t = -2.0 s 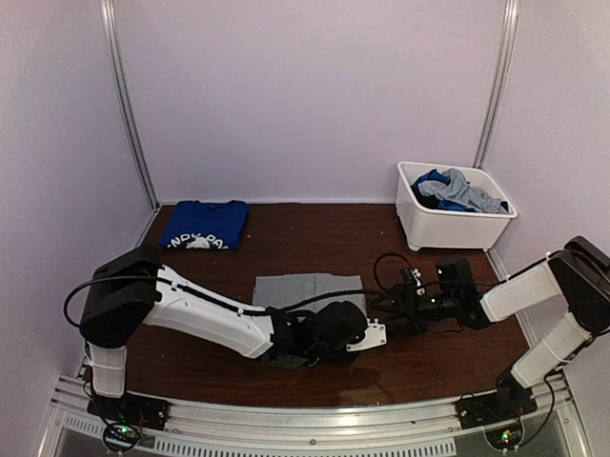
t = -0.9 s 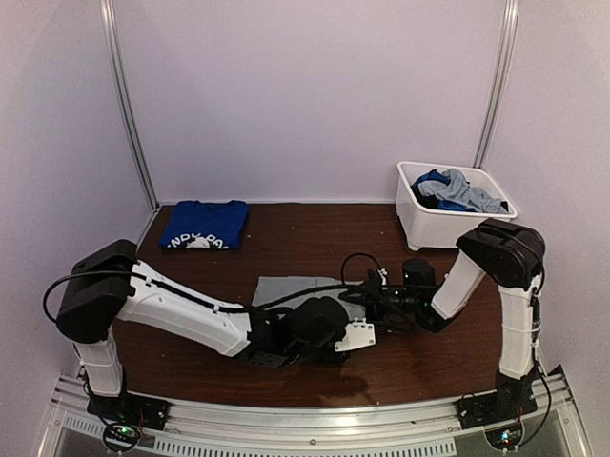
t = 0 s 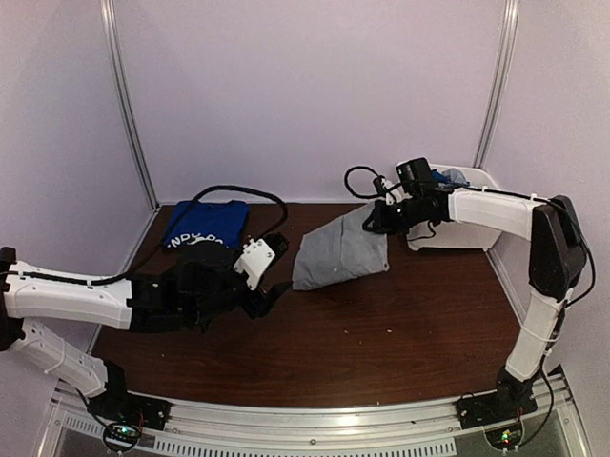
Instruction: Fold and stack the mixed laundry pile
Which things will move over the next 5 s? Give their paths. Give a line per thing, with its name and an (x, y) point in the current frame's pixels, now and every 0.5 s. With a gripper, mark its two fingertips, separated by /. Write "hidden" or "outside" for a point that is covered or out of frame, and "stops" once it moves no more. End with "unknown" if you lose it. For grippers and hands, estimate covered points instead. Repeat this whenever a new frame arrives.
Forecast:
grey collared shirt: (343, 251) (374, 231) (332, 299) (322, 309) (323, 312) (315, 330) (303, 348) stops
robot's left gripper: (269, 260)/(291, 283) (207, 239)/(234, 254) (172, 243)/(201, 249) (185, 261)/(211, 264) (260, 320)/(276, 327) (228, 294)/(247, 296) (236, 300)/(255, 304) (248, 309)/(261, 312) (253, 306)/(264, 309) stops
robot's right gripper: (364, 227)/(364, 227) (354, 229)/(354, 228) (297, 335)/(300, 324) (271, 254)/(293, 234) (340, 281)/(355, 276) (343, 343)/(357, 335) (370, 321)/(386, 319) (365, 337)/(376, 337) (365, 332)/(369, 332) stops

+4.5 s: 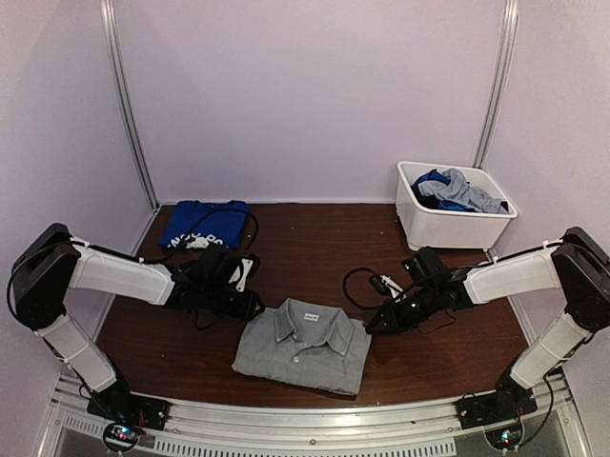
grey collared shirt: (303, 348) (304, 346) (303, 341) (299, 331) (294, 324) (291, 319) (291, 321) (291, 321) (291, 321) (291, 321) (286, 317)
robot's left gripper: (253, 306)/(264, 308) (254, 309)/(259, 311) (249, 296)/(250, 296) (241, 304)/(241, 304) (236, 280)/(236, 280) (232, 300)/(241, 302) (235, 279)/(246, 282) (238, 292)/(249, 294) (237, 295)/(248, 296) (236, 297)/(247, 297) (240, 298)/(241, 298)
robot's right gripper: (367, 331)/(367, 331) (368, 332)/(369, 332) (368, 313)/(368, 313) (361, 306)/(361, 306) (350, 280)/(350, 280) (344, 290)/(344, 290) stops

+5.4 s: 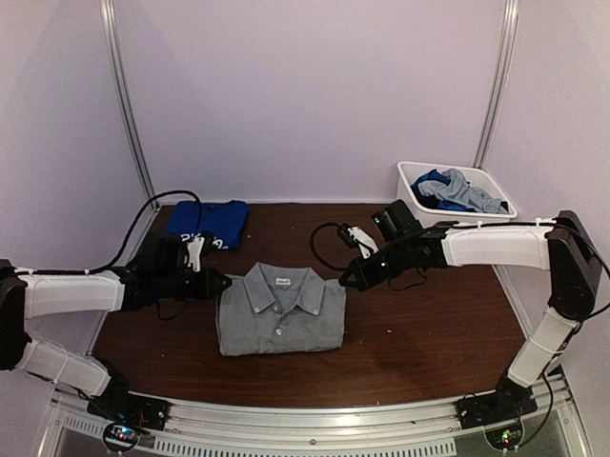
grey collared shirt: (281, 312) (278, 315) (278, 319) (278, 319) (278, 319) (278, 319) (276, 316) (268, 314) (268, 313) (272, 307) (274, 308)
robot's left gripper: (229, 282)/(230, 282) (226, 299)/(232, 299) (228, 286)/(238, 286) (225, 291)/(238, 291) (229, 289)/(235, 289) (232, 287)/(234, 287) (218, 275)/(218, 275) (204, 301)/(204, 301) (211, 286)/(211, 285) (217, 281)/(218, 281) (208, 250)/(228, 249)
robot's right gripper: (341, 283)/(341, 283) (332, 284)/(332, 284) (332, 285)/(332, 285) (333, 287)/(333, 287) (332, 287)/(333, 287) (332, 287)/(333, 287) (330, 283)/(331, 282) (311, 286)/(312, 286) (326, 299)/(326, 299) (330, 283)/(330, 283) (320, 253)/(345, 245)

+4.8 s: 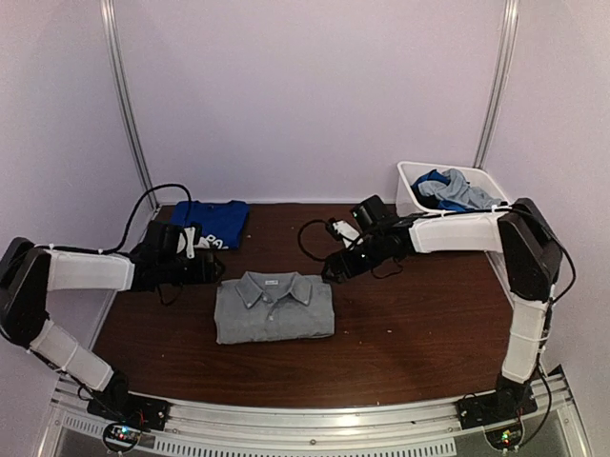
grey collared shirt: (274, 308) (275, 308) (278, 304) (278, 304) (278, 303) (274, 301) (273, 300) (283, 303) stops
robot's left gripper: (205, 270)/(225, 268) (245, 297)/(261, 299) (249, 313)/(266, 310) (244, 280)/(262, 279) (248, 286)/(255, 286) (253, 289)/(264, 289) (229, 285)/(247, 283) (189, 286)/(209, 276) (183, 292)/(203, 278) (186, 297)/(206, 283) (204, 295)/(222, 280)
robot's right gripper: (323, 275)/(345, 266) (284, 313)/(300, 314) (296, 315)/(307, 320) (298, 262)/(307, 267) (302, 280)/(307, 281) (282, 290)/(287, 290) (278, 291)/(285, 290) (263, 276)/(274, 265) (230, 324)/(237, 313) (236, 322)/(240, 315) (250, 314)/(250, 313)

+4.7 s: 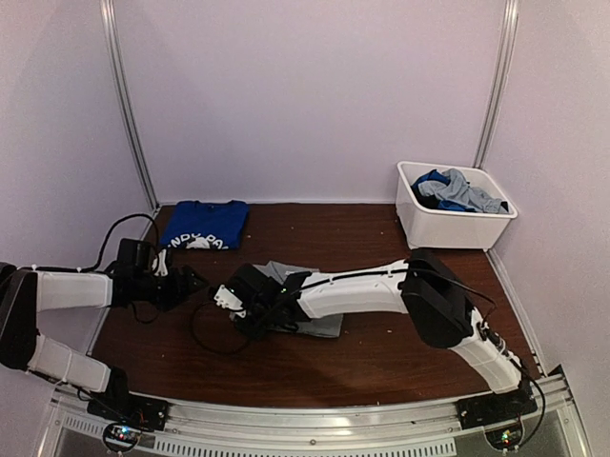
grey collared shirt: (285, 301) (287, 302) (289, 303) (288, 299) (289, 276) (265, 233) (240, 212) (231, 207) (225, 203) (215, 208) (207, 217)
robot's left gripper: (188, 296)/(208, 282) (217, 297)/(235, 282) (241, 305)/(255, 292) (252, 297)/(259, 289) (259, 262)/(260, 262) (252, 206)/(253, 207) (225, 186)/(226, 186) (222, 175)/(223, 175) (217, 171)/(218, 172) (192, 188)/(193, 189) (181, 205)/(182, 206)
robot's right gripper: (245, 318)/(245, 316) (247, 310)/(248, 309) (244, 312)/(245, 312) (243, 312)/(243, 311) (273, 296)/(291, 271) (316, 292)/(339, 270) (324, 294)/(347, 273) (329, 294)/(352, 274) (328, 299)/(350, 279) (325, 301)/(347, 281) (320, 302)/(342, 283)

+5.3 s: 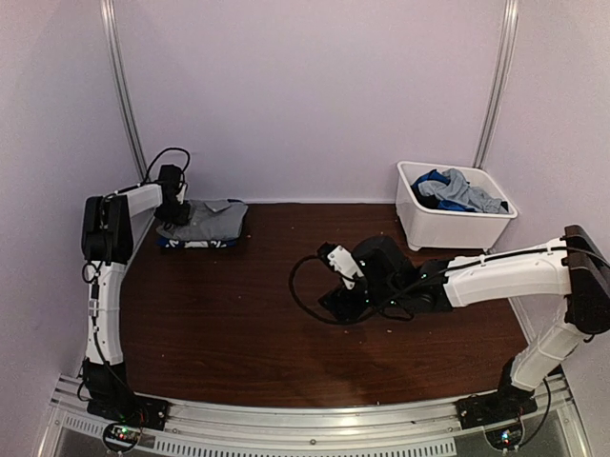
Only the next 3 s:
robot's left gripper: (171, 218)/(182, 220) (145, 203)/(168, 204) (170, 181)/(198, 181) (207, 212)/(229, 213) (195, 219)/(220, 218) (151, 158)/(182, 151) (185, 236)/(219, 239)
robot's right gripper: (320, 302)/(342, 282) (325, 293)/(348, 273) (342, 281)/(367, 262) (356, 273)/(382, 257) (358, 274)/(384, 258) (396, 218)/(429, 211) (397, 249)/(427, 243)

